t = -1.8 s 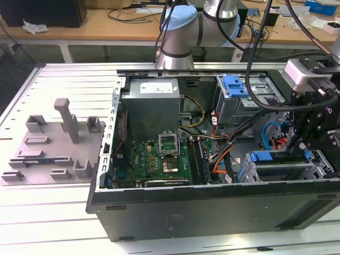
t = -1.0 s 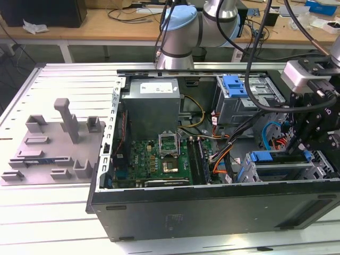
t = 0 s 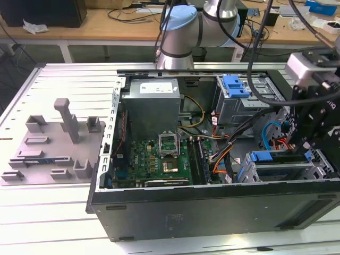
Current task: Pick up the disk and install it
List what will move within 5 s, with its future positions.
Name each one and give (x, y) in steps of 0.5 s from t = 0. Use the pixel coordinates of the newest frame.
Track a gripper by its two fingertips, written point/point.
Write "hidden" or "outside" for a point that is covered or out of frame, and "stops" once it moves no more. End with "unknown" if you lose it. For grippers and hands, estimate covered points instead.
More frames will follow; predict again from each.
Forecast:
gripper: (291, 143)/(297, 151) (296, 137)/(302, 146) (300, 131)/(306, 140) (302, 129)/(308, 137) (302, 128)/(309, 136) (302, 128)/(309, 136) (303, 128)/(309, 136) (303, 129)/(311, 137) (302, 126)/(309, 133) stops

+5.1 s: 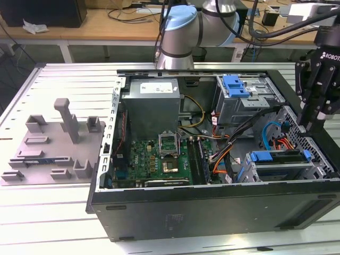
gripper: (302, 125)/(311, 131) (299, 121)/(307, 126) (296, 121)/(303, 127) (293, 122)/(300, 128) (288, 123)/(295, 128) (286, 124)/(292, 130) (283, 125)/(290, 131) (282, 125)/(288, 131) (280, 125)/(286, 130) (280, 125)/(285, 130) (281, 127)/(283, 129)

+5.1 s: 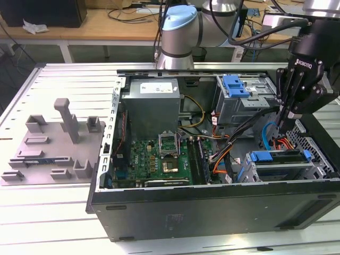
gripper: (281, 127)/(283, 129) (281, 128)/(283, 129) (281, 128)/(283, 129) (281, 128)/(283, 129) (283, 129)/(284, 130) (284, 129)/(285, 131) (284, 130)/(286, 132) (284, 132)/(286, 134) (284, 135)/(286, 137) (285, 137)/(286, 140) (285, 139)/(287, 142)

